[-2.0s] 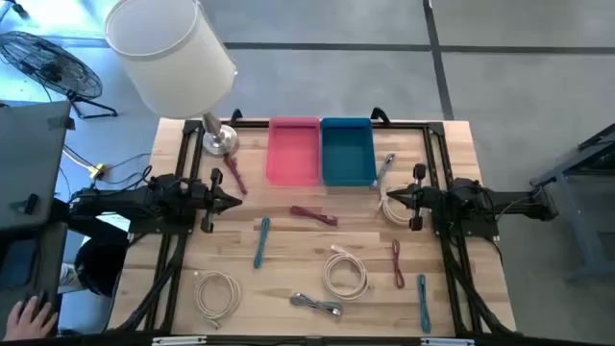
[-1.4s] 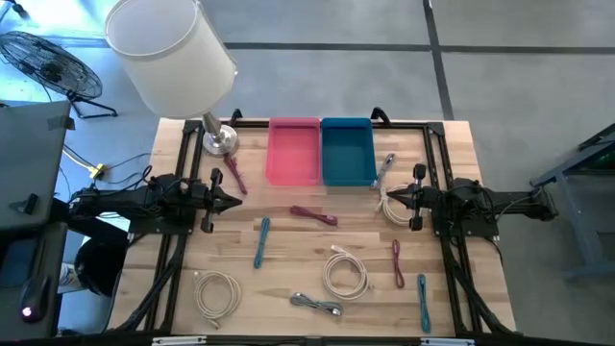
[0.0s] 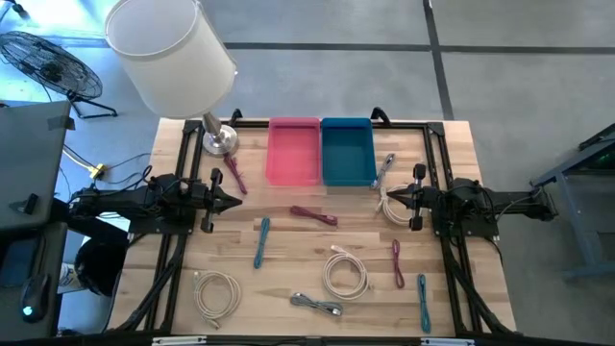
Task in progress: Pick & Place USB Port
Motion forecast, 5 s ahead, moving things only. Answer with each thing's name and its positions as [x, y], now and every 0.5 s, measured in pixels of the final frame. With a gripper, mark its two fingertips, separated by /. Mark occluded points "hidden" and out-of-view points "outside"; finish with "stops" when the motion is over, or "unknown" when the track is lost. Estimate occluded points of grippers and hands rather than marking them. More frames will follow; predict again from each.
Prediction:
robot's left gripper: [242, 202]/[242, 202] [242, 196]/[242, 196] stops
robot's right gripper: [386, 194]/[386, 194] [387, 194]/[387, 194] [387, 196]/[387, 196] [386, 194]/[386, 194] [388, 203]/[388, 203] [393, 199]/[393, 199] [393, 157]/[393, 157] [396, 132]/[396, 132] [401, 140]/[402, 137] [396, 160]/[395, 153] [395, 169]/[393, 162]

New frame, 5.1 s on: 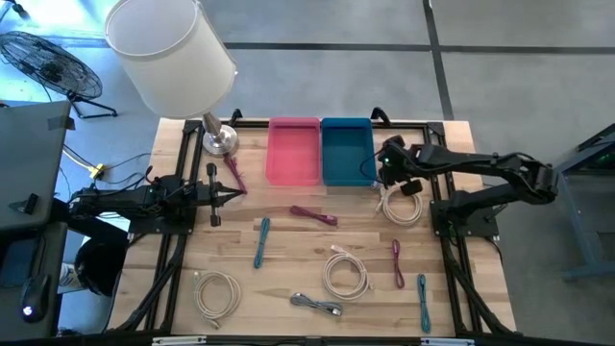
grey USB cable: [383, 170] hidden hidden [381, 173] [381, 173] hidden hidden hidden [376, 162] [358, 147] [340, 142]
robot's right gripper: [393, 170]/[390, 163] [390, 168]/[388, 162] [391, 171]/[388, 164] [389, 170]/[387, 163] [387, 171]/[384, 164] [387, 172]/[384, 166] [389, 165]/[388, 164] [387, 158]/[387, 158] [395, 145]/[395, 145] [354, 147]/[354, 147] [343, 143]/[345, 140]

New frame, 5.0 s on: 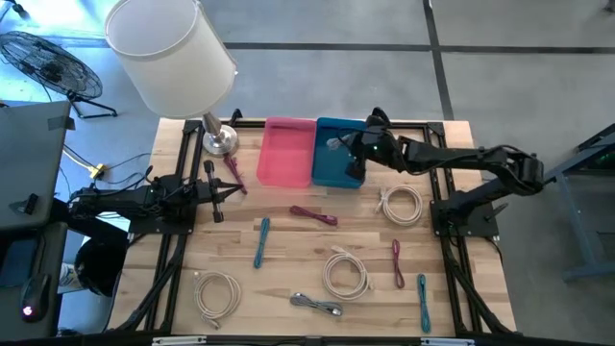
grey USB cable: [340, 142] [336, 159] [334, 169] stops
maroon USB cable: [314, 215] [314, 215] [314, 215] [314, 215] [314, 215] [314, 216] [312, 217] [310, 213] [320, 193] [330, 173] [339, 157]
robot's right gripper: [343, 143]/[345, 140] [340, 149]/[344, 138] [327, 195]/[326, 183] [329, 215]/[329, 203] [326, 222]/[326, 210] [327, 226]/[328, 214] [330, 219]/[331, 217] [327, 211]/[327, 209] [355, 158]/[356, 156] [350, 163]/[355, 152] [371, 181]/[377, 168]

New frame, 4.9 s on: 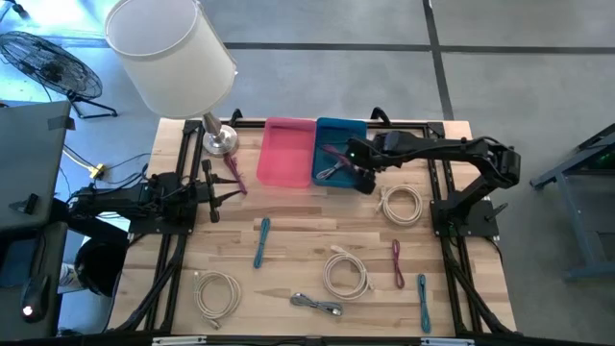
coiled white cable: [401, 205] [401, 205] [400, 204] [397, 198] [388, 191] [367, 187] [344, 193] [317, 209] [310, 237] [304, 246] [300, 240]
robot's left gripper: [240, 182]/[241, 191] [240, 183]/[241, 191] [240, 182]/[241, 190] [239, 179]/[241, 187] [239, 176]/[241, 184] [240, 184]/[241, 193] [239, 183]/[240, 195] [246, 191]/[244, 209] [267, 215]/[260, 231] [288, 223]/[279, 237] [295, 223]/[286, 238]
robot's right gripper: [363, 175]/[369, 162] [386, 203]/[392, 190] [392, 227]/[398, 216] [393, 219]/[393, 217] [377, 209]/[378, 208] [360, 210]/[361, 208] [341, 218]/[341, 216] [319, 235]/[319, 233] [322, 268]/[320, 266] [318, 272]/[316, 270] [314, 267]/[312, 265]

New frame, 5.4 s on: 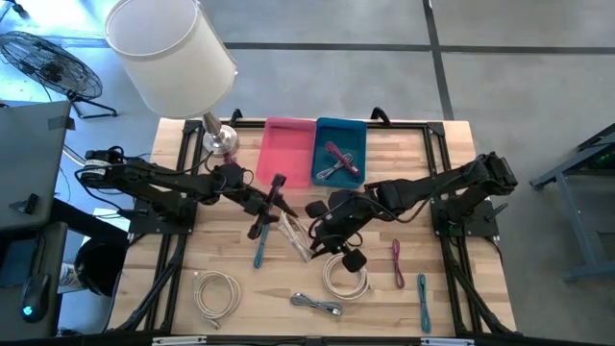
coiled white cable: [296, 235] [300, 225] [299, 180] [287, 150] stops
robot's left gripper: [298, 219]/[295, 224] [300, 214]/[299, 216] [290, 167]/[291, 168] [272, 138]/[272, 139] [276, 149]/[277, 150] [277, 143]/[279, 152] [279, 120]/[281, 132] [260, 149]/[259, 161] [261, 161]/[260, 173] stops
robot's right gripper: [311, 258]/[309, 256] [310, 248]/[305, 234] [326, 207]/[328, 192] [333, 190]/[336, 176] [331, 190]/[334, 176] [330, 196]/[334, 182] [339, 203]/[342, 189] [354, 239]/[357, 226] [358, 263]/[360, 251] [352, 270]/[354, 257] [349, 269]/[351, 254]

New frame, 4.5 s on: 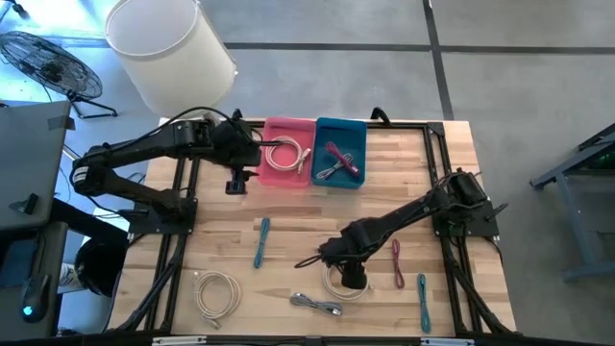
coiled white cable: [346, 275] [346, 276] [345, 279] [346, 285] hidden hidden [350, 210] [351, 209] [350, 201] [348, 197] [345, 195]
robot's left gripper: [260, 161]/[258, 173] [260, 161]/[258, 173] [260, 161]/[258, 173] [259, 159]/[258, 171] [258, 155]/[258, 168] [299, 172]/[296, 184] [313, 178]/[310, 184] [318, 176]/[313, 189] [329, 183]/[323, 198] [332, 186]/[326, 201] [332, 199]/[324, 213]
robot's right gripper: [352, 270]/[354, 257] [349, 269]/[351, 254] [350, 272]/[352, 257] [348, 269]/[348, 266] [347, 254]/[347, 252] [356, 209]/[357, 207] [361, 196]/[361, 194] [361, 195]/[362, 194] [362, 187]/[363, 186] [358, 184]/[359, 183] [352, 182]/[353, 180]

